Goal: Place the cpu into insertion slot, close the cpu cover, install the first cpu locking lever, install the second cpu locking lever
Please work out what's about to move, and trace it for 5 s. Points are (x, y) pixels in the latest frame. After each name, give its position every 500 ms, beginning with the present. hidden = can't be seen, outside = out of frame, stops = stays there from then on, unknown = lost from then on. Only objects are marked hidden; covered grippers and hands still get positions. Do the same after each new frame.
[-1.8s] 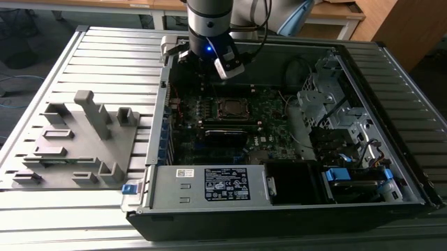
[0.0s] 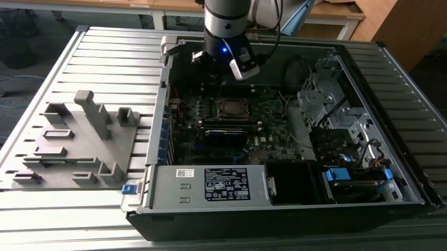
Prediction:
metal CPU locking lever: (220, 88) (222, 89) (224, 90) (227, 91) stops

